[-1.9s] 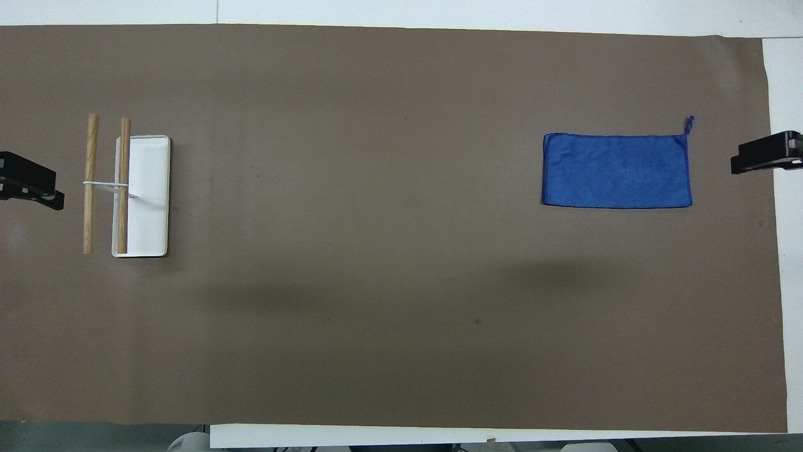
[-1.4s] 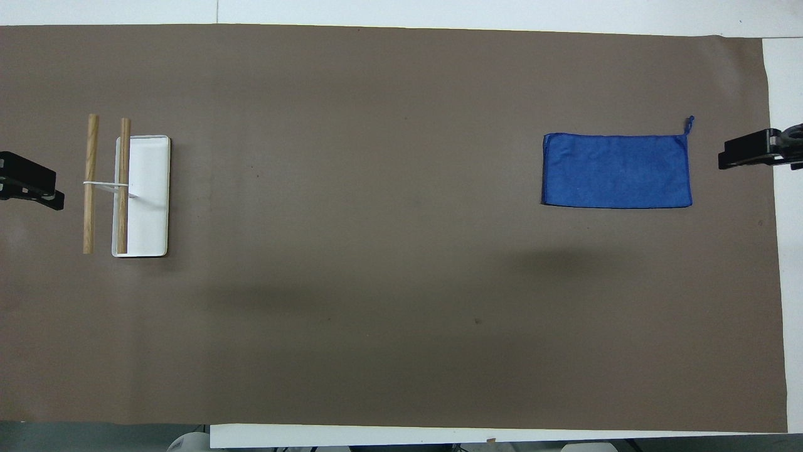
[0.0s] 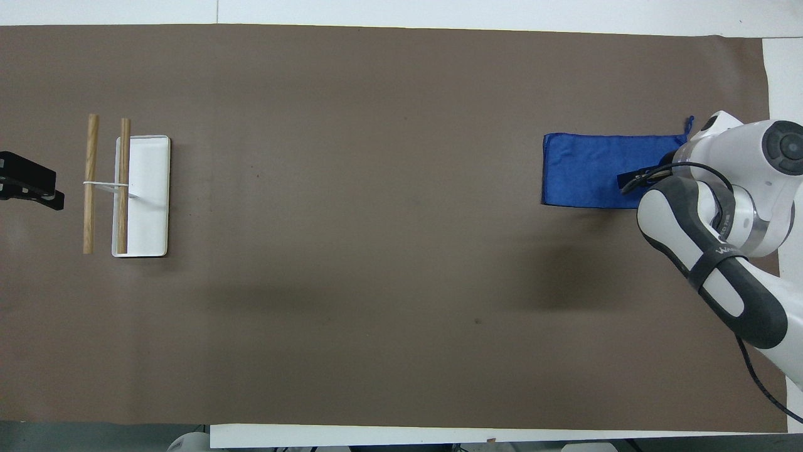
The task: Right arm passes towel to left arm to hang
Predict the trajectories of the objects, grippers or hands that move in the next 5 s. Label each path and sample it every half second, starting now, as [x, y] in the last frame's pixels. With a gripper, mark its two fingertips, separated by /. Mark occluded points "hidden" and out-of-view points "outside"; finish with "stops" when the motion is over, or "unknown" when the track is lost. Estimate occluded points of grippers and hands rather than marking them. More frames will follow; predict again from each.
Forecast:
blue towel: [617, 171] [617, 171] [614, 175] [574, 182] [495, 200] [359, 198] [265, 201] [229, 205] stops
robot's left gripper: [55, 202]/outside [55, 202]/outside [55, 202]/outside [55, 202]/outside [64, 199]/outside [134, 163]/[109, 221] [187, 159]/[183, 220] [198, 166]/[195, 225] [215, 185]/[214, 215] [214, 199]/[214, 201] [214, 198]/[214, 200]
robot's right gripper: [661, 174]/[621, 181] [654, 178]/[618, 184] [637, 182]/[629, 183] [603, 187]/[597, 187] [513, 192]/[507, 189] [375, 188]/[372, 181] [269, 190]/[267, 182] [254, 196]/[252, 188] stops

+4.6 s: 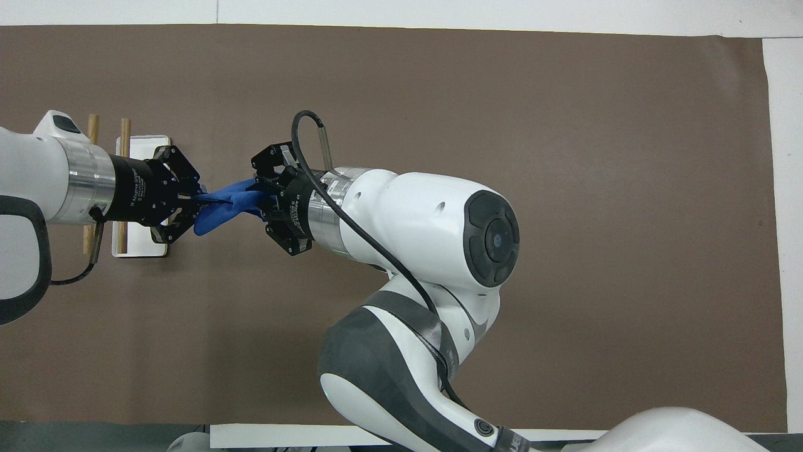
blue towel: [231, 205] [232, 203] [229, 197] [220, 190] [171, 177] [126, 172] [118, 170] [104, 165] [95, 161] [89, 160] [91, 167]
robot's left gripper: [214, 199]/[214, 201] [214, 198]/[214, 200] [206, 173]/[206, 174] [168, 157]/[167, 159] [115, 146]/[115, 148] [73, 142]/[73, 144] [67, 139]/[66, 140] [42, 126]/[41, 127] [28, 124]/[26, 124] [18, 121]/[16, 122] [9, 133]/[8, 133]
robot's right gripper: [254, 195]/[252, 187] [254, 199]/[250, 183] [281, 213]/[255, 155] [421, 178]/[376, 153] [612, 180]/[564, 173] [738, 172]/[678, 170] [773, 179]/[708, 176] [762, 185]/[699, 181] stops

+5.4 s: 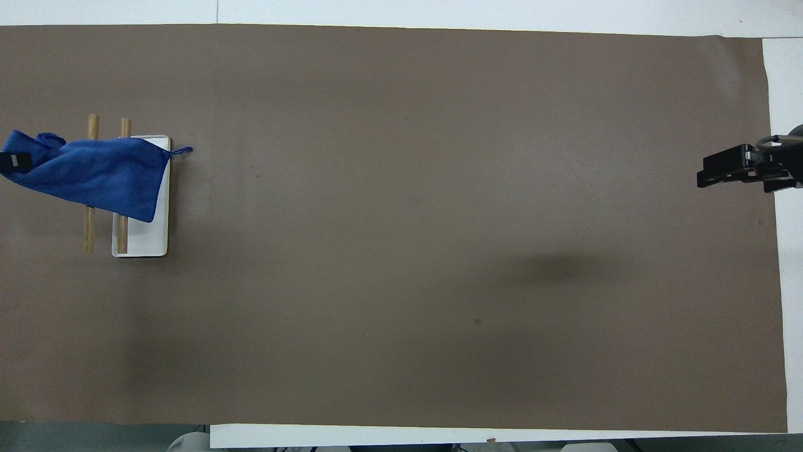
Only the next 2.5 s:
blue towel: [95, 175] [104, 177] [119, 180] stops
robot's left gripper: [24, 159]/[23, 159] [33, 179]/[27, 179] [14, 173]/outside [9, 164]/outside [45, 196]/outside [63, 199]/outside

